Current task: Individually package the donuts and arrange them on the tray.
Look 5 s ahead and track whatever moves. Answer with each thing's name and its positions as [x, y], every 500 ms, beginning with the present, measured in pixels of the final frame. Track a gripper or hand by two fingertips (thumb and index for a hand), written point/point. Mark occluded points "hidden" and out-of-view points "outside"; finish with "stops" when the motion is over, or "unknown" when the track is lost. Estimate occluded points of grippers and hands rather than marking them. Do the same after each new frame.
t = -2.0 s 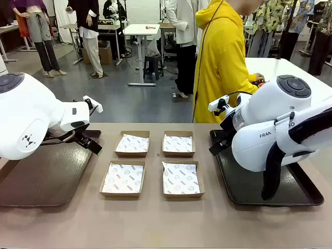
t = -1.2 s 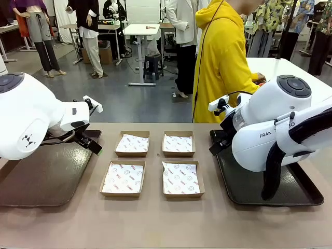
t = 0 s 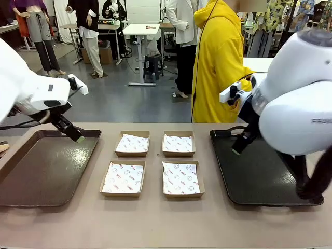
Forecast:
small black serving tray: hidden hidden [246, 90] [227, 89] [190, 87] [167, 89] [160, 96] [156, 99] [153, 100] [150, 101] [154, 98]
chocolate sprinkled donut: hidden hidden [243, 91] [220, 89] [181, 86] [154, 88] [145, 95] [141, 98] [137, 100] [134, 102] [138, 98]
yellow sprinkled donut: hidden [256, 85] [256, 86] [236, 87] [200, 86] [175, 89] [168, 97] [165, 100] [162, 101] [160, 102] [163, 99]
purple drizzled donut: hidden hidden [229, 85] [209, 83] [175, 80] [154, 81] [148, 87] [144, 89] [140, 91] [136, 92] [140, 89]
red glazed donut: hidden [251, 79] [242, 81] [223, 81] [192, 80] [174, 81] [170, 88] [167, 90] [163, 91] [160, 92] [164, 89]
hand on the left: outside outside [228, 93]/[224, 96] [204, 88]/[200, 92] [163, 83]/[160, 88] [137, 83]/[134, 86] [130, 89]/[126, 93] [124, 92]/[120, 95] [119, 94]/[115, 97] [114, 96]/[110, 99] [118, 94]/[115, 97]
hand on the right: outside outside [261, 80]/[264, 81] [244, 82]/[247, 83] [214, 83]/[218, 85] [196, 88]/[200, 91] [192, 96]/[198, 100] [190, 98]/[195, 103] [187, 99]/[193, 103] [185, 100]/[190, 104] [189, 97]/[194, 100]
robot's left gripper: [82, 141]/[66, 126] [76, 139]/[60, 124] [69, 114]/[57, 113] [19, 81]/[22, 97] outside outside outside outside stops
robot's right gripper: [252, 135]/[235, 152] [260, 135]/[243, 153] [281, 123]/[263, 122] outside outside outside outside outside stops

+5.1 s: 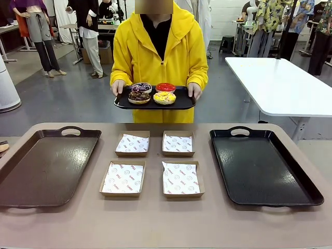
small black serving tray: [155, 98] [161, 95] [164, 94] [165, 93] stops
chocolate sprinkled donut: [139, 98] [146, 95] [149, 94] [150, 92] stops
yellow sprinkled donut: [164, 98] [170, 95] [173, 94] [174, 93] stops
purple drizzled donut: [142, 88] [147, 86] [150, 85] [151, 84] stops
red glazed donut: [165, 88] [171, 86] [173, 86] [174, 85] stops
hand on the left: [120, 93]/[116, 96] [127, 92]/[123, 95] [130, 92]/[126, 95] [132, 91]/[127, 94] [133, 89]/[128, 92] stops
hand on the right: [190, 96]/[196, 99] [195, 95]/[200, 99] [197, 95]/[202, 98] [199, 93]/[203, 96] [201, 91]/[204, 95] [202, 89]/[204, 94] stops
robot's left gripper: outside outside outside [28, 104]/[12, 119] [81, 144]/[55, 147] [105, 162]/[81, 161] [114, 174]/[90, 170] [112, 172]/[89, 169] [112, 174]/[88, 171] [109, 181]/[101, 181] [108, 180]/[106, 179]

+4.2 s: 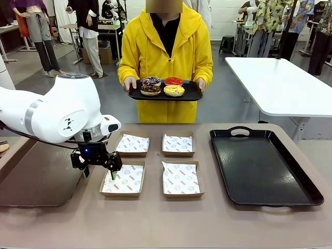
chocolate sprinkled donut: [150, 90] [151, 90] [151, 90] [151, 91] [151, 90] [151, 90] [151, 91] [148, 96] [140, 103] [133, 111] [133, 113]
purple drizzled donut: [151, 82] [152, 82] [152, 82] [152, 82] [152, 82] [151, 81] [151, 82] [152, 84] [152, 85] [152, 86] [150, 89]
paper-lined cardboard box: [123, 178] [123, 178] [124, 177] [124, 176] [125, 139] [128, 115] stops
hand on the left: [134, 88]/[128, 91] [135, 88]/[128, 91] [135, 88]/[128, 91] [135, 88]/[129, 91] [135, 88]/[128, 91] [136, 82]/[128, 87] [148, 82]/[144, 90] [156, 90]/[155, 98] [151, 99]/[147, 106] [146, 108]/[138, 114] [136, 77]/[131, 86]
robot's left gripper: [114, 178]/[89, 175] [115, 180]/[97, 179] [110, 179]/[104, 179] [108, 176]/[108, 176] [108, 138]/[108, 138] [111, 111]/[111, 111] stops

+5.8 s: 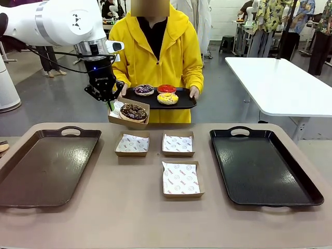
small black serving tray: [158, 98] [159, 98] [164, 95] [168, 94] [170, 94] stops
chocolate sprinkled donut: [133, 113] [128, 109] [86, 112] [70, 121] [67, 124] [67, 125] [65, 132] [60, 146] [55, 157] [54, 160] [54, 163]
yellow sprinkled donut: [168, 99] [169, 98] [173, 95] [177, 94] stops
purple drizzled donut: [144, 90] [145, 90] [150, 87] [154, 86] [155, 85] stops
red glazed donut: [167, 90] [168, 90] [173, 87] [176, 86] stops
paper-lined cardboard box: [129, 113] [123, 109] [80, 110] [65, 119] [61, 122] [61, 123] [59, 129] [54, 144] [49, 154] [48, 158] [48, 160]
hand on the left: [123, 94]/[120, 97] [124, 94]/[120, 96] [129, 91]/[126, 95] [132, 90]/[129, 95] [135, 88]/[131, 93] [135, 87]/[132, 93] stops
hand on the right: [191, 97]/[196, 100] [192, 96]/[197, 99] [198, 94]/[202, 97] [200, 94]/[205, 97] [201, 94]/[206, 96] [200, 93]/[206, 95] stops
robot's left gripper: [112, 110]/[112, 110] [106, 105]/[106, 105] [65, 104]/[65, 104] [43, 115]/[43, 115] [44, 118]/[44, 118] [44, 118]/[44, 118] [44, 122]/[44, 122] [38, 139]/[37, 139] [31, 152]/[31, 152] [30, 155]/[30, 155] [30, 155]/[30, 155]
robot's right gripper: outside outside [287, 134]/[267, 121] [254, 154]/[230, 146] [253, 153]/[230, 146] [253, 153]/[230, 146] [244, 162]/[218, 156] [224, 178]/[197, 177] [217, 183]/[191, 184] stops

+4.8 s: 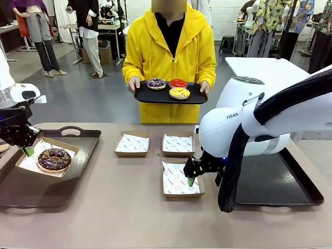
small black serving tray: [171, 93] [171, 93] [170, 93] [169, 92] [168, 92] [168, 92] [168, 92] [167, 92] [167, 91] [164, 90] [163, 91]
chocolate sprinkled donut: [54, 160] [54, 166] [54, 169] [56, 175] [58, 178] stops
yellow sprinkled donut: [179, 93] [179, 93] [179, 93] [178, 93] [176, 93] [176, 93] [176, 93] [176, 93] [176, 92] [172, 90] [172, 91]
purple drizzled donut: [156, 84] [156, 84] [155, 84] [154, 84] [153, 84] [153, 84] [153, 84] [153, 84] [153, 83] [150, 81] [149, 82]
paper-lined cardboard box: [48, 158] [47, 164] [48, 167] [50, 173] [52, 176] [52, 179] stops
paper-lined cardboard box: [183, 179] [183, 179] [183, 179] [183, 179] [183, 179] [183, 179] [181, 179] [179, 171] [175, 134] [174, 114] [176, 111]
hand on the left: [138, 88]/[133, 92] [137, 88]/[133, 92] [137, 88]/[132, 92] [137, 88]/[131, 92] [135, 87]/[130, 92] [135, 88]/[130, 92] [135, 88]/[130, 92] [134, 88]/[130, 92] [133, 87]/[130, 92] [150, 78]/[144, 83] [176, 87]/[179, 90]
robot's left gripper: [30, 155]/[30, 155] [30, 158]/[30, 158] [30, 163]/[29, 163] [32, 169]/[31, 169] [40, 172]/[28, 172] [43, 171]/[28, 170] [48, 170]/[23, 169] [50, 165]/[23, 166] [9, 125]/outside outside outside
robot's right gripper: [216, 185]/[190, 185] [220, 183]/[193, 181] [213, 181]/[187, 179] [213, 182]/[187, 180] [205, 185]/[194, 184] [201, 184]/[197, 184] [199, 184]/[199, 184] [197, 179]/[197, 179] [195, 136]/[195, 136] [192, 116]/[192, 116] [194, 113]/[194, 113]

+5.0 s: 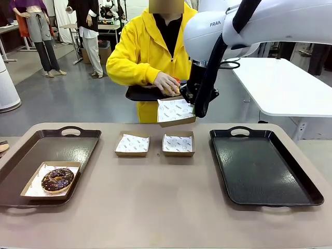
small black serving tray: [163, 91] [163, 90] [164, 91] [168, 93] [167, 94] [162, 95] [158, 95] [156, 95] [159, 94] [165, 93] [168, 93]
yellow sprinkled donut: [172, 91] [170, 79] [168, 80] [174, 105] [174, 112] [183, 115] [194, 118] [234, 142] [246, 157] [245, 160] [245, 160]
purple drizzled donut: [149, 82] [149, 82] [150, 83] hidden [151, 86] [147, 86] [142, 87] [140, 87] [143, 86] [150, 85] [153, 85]
red glazed donut: [172, 82] [171, 83] [172, 83] [175, 84] [175, 85] [170, 86] [164, 87] [163, 86] [166, 86] [172, 86] [176, 85]
paper-lined cardboard box: [176, 111] [176, 111] [176, 111] [176, 112] [176, 112] [185, 114] [197, 117] [239, 140] [252, 154] [251, 158] [250, 158]
hand on the left: [176, 87]/[179, 90] [172, 79]/[178, 79] [169, 81]/[177, 76] [180, 97]/[182, 105] [155, 81]/[150, 87] [137, 82]/[132, 87] [124, 90]/[120, 95] [120, 91]/[117, 96] [123, 90]/[120, 95] [129, 89]/[126, 94] [132, 88]/[130, 93]
hand on the right: outside outside outside outside outside outside [187, 94]/[193, 97] [187, 94]/[193, 96] [190, 93]/[196, 96] [196, 93]/[202, 96] [199, 93]/[205, 96]
robot's left gripper: outside outside outside outside outside outside outside [15, 92]/outside [58, 104]/[37, 114] [76, 113]/[54, 119] [76, 114]/[54, 119]
robot's right gripper: [194, 113]/[194, 113] [194, 113]/[194, 113] [194, 113]/[194, 113] [194, 113]/[194, 113] [194, 113]/[194, 113] [194, 113]/[194, 113] [208, 115]/[207, 115] [264, 141]/[263, 141] [274, 158]/[274, 158] [270, 160]/[270, 160] [270, 160]/[270, 160]

